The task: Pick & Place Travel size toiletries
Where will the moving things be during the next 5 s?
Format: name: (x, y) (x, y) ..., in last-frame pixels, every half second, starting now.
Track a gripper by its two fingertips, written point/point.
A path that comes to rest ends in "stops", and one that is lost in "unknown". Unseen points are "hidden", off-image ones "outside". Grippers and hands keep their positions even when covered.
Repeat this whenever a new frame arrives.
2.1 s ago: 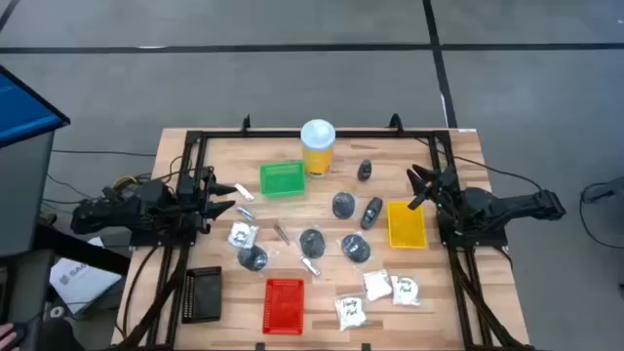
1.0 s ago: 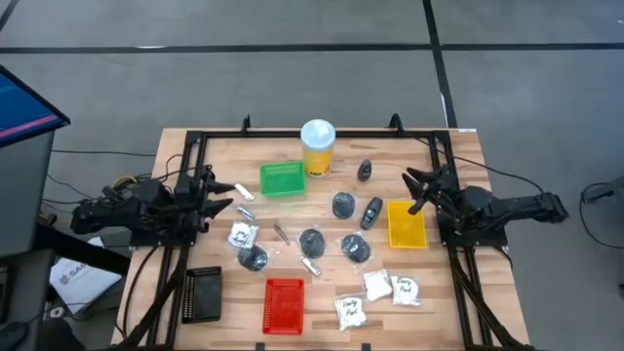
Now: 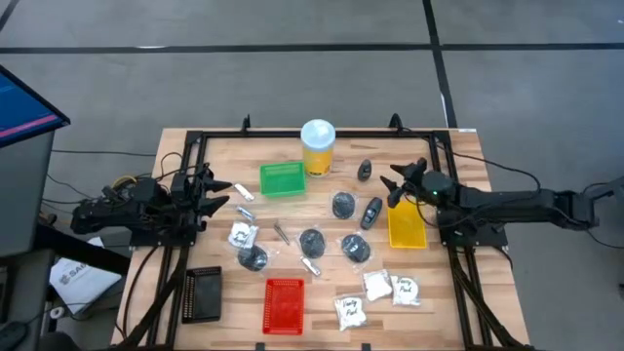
small black roll-on bottle: (365, 171) (365, 171) (365, 171) (365, 171) (364, 170) (363, 170) (354, 180) (338, 197) (323, 214) (309, 246) (297, 275)
robot's left gripper: (232, 185)/(231, 197) (232, 185)/(231, 197) (232, 185)/(231, 197) (232, 185)/(231, 197) (232, 185)/(231, 197) (232, 185)/(231, 197) (234, 186)/(233, 197) (254, 190)/(253, 201) (275, 202)/(273, 213) (279, 208)/(277, 219) (279, 208)/(277, 219)
robot's right gripper: (379, 176)/(388, 165) (365, 180)/(375, 167) (360, 177)/(370, 165) (352, 179)/(362, 165) (353, 176)/(360, 167) (353, 174)/(359, 165) (355, 180)/(362, 170) (336, 202)/(340, 190) (314, 222)/(317, 209) (303, 265)/(302, 250) (292, 294)/(289, 280)

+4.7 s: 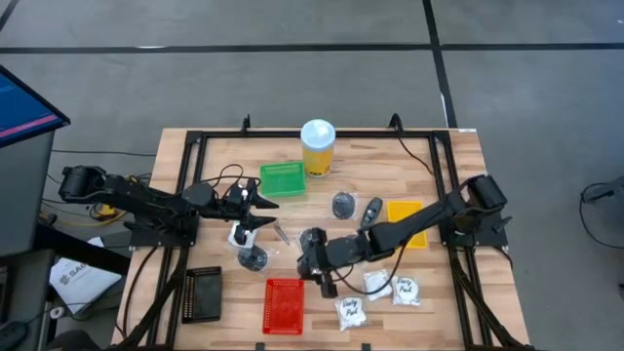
small black roll-on bottle: (303, 262) (293, 284) (292, 288) stops
robot's right gripper: (298, 280)/(296, 265) (289, 298)/(287, 284) (287, 305)/(283, 291) (287, 302)/(283, 288) (287, 302)/(283, 287) (287, 303)/(283, 286) (287, 301)/(283, 283) (296, 287)/(291, 269) (322, 255)/(319, 238) (353, 229)/(352, 212) (370, 217)/(368, 202)

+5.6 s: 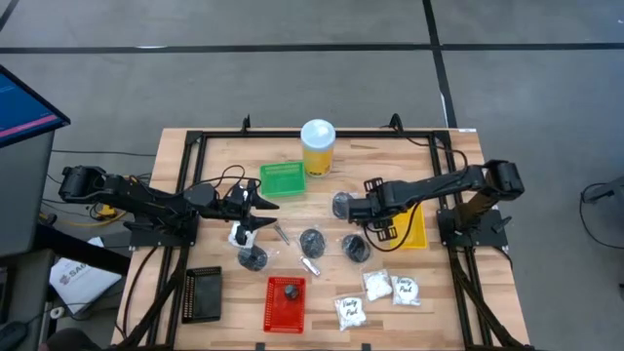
yellow basket: (407, 224) (407, 224) (407, 224) (407, 224) (407, 224) (407, 224) (413, 223) (420, 222) stops
robot's right gripper: (377, 215)/(374, 204) (374, 219)/(369, 204) (377, 221)/(371, 207) (375, 220)/(369, 207) (374, 221)/(367, 208) (373, 222)/(365, 208) (375, 224)/(367, 211) (370, 222)/(366, 214) (369, 222)/(366, 217) (364, 221)/(362, 217) (350, 212)/(348, 207)

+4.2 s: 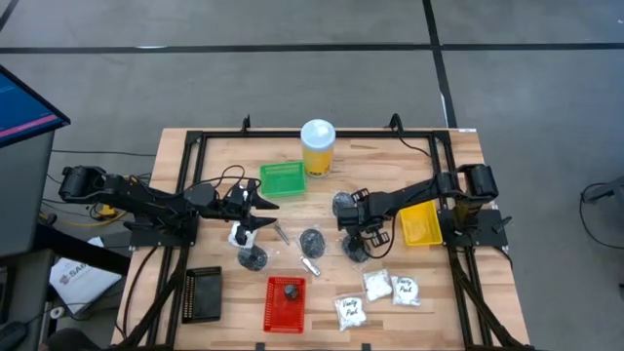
labelled black roll-on bottle: hidden hidden hidden (322, 205) (307, 205) (300, 206) (300, 206) (300, 206) (300, 206) (301, 209) (295, 216)
robot's left gripper: (279, 209)/(278, 220) (279, 209)/(278, 220) (279, 208)/(278, 219) (279, 207)/(277, 219) (279, 202)/(278, 214) (293, 198)/(294, 213) (303, 195)/(303, 216) (311, 196)/(312, 216) (312, 202)/(311, 215) (312, 206)/(311, 219) (308, 214)/(307, 227)
robot's right gripper: (369, 222)/(367, 217) (361, 218)/(359, 214) (340, 209)/(339, 203) (314, 208)/(314, 202) (296, 207)/(296, 200) (292, 206)/(292, 199) (291, 206)/(292, 199) (292, 206)/(292, 199) (292, 205)/(292, 199) (293, 212)/(293, 197) (298, 219)/(298, 205)

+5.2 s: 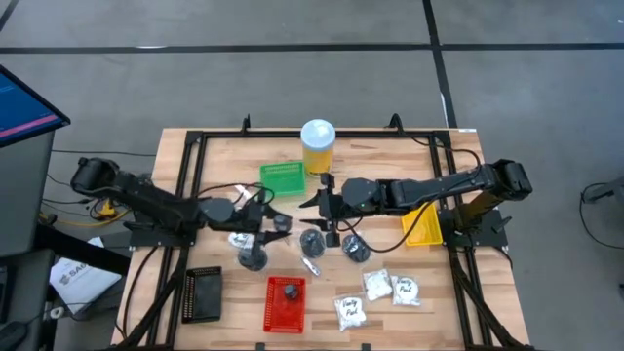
labelled black roll-on bottle: (282, 223) (268, 256) (269, 287) (279, 303) (282, 307) (286, 312) stops
robot's left gripper: (291, 219)/(291, 232) (275, 255)/(271, 268) (280, 288)/(274, 301) (288, 304)/(282, 318) (289, 305)/(283, 320) (290, 305)/(282, 320) (290, 304)/(284, 317) (294, 289)/(291, 300) (303, 259)/(302, 269) (305, 244)/(306, 254) (305, 244)/(305, 254)
robot's right gripper: (300, 220)/(299, 208) (304, 221)/(303, 212) (305, 221)/(304, 212) (305, 221)/(305, 212) (306, 221)/(305, 212) (306, 221)/(305, 212) (306, 222)/(306, 213) (315, 225)/(315, 217) (326, 230)/(326, 222) (332, 218)/(333, 210) (334, 215)/(336, 208)

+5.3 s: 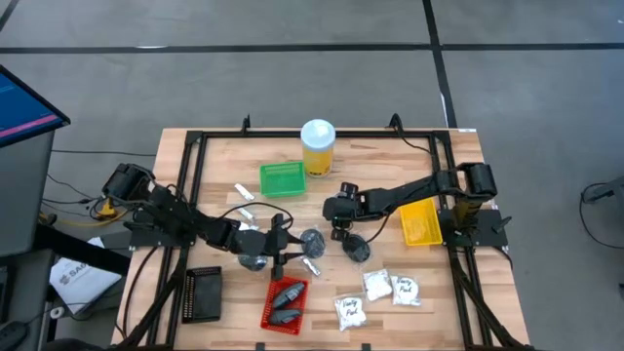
plastic-wrapped dark disc: (343, 205) (343, 205) (341, 200) (336, 202) (328, 210) (320, 223) (314, 228) (310, 228) (308, 229) (303, 221) (295, 205)
robot's left gripper: (305, 244)/(305, 254) (305, 244)/(305, 254) (305, 244)/(305, 254) (305, 244)/(305, 254) (306, 241)/(305, 252) (303, 228)/(303, 238) (304, 222)/(303, 238) (306, 221)/(305, 236) (307, 223)/(306, 230) (306, 229)/(305, 230) (292, 203)/(292, 204)
robot's right gripper: (334, 216)/(335, 209) (333, 216)/(335, 209) (337, 210)/(337, 209) (332, 212)/(332, 212) (326, 222)/(326, 222) (321, 234)/(321, 234) (316, 241)/(316, 241) (313, 241)/(313, 241) (311, 240)/(311, 240) (311, 235)/(311, 234) (315, 222)/(315, 214)

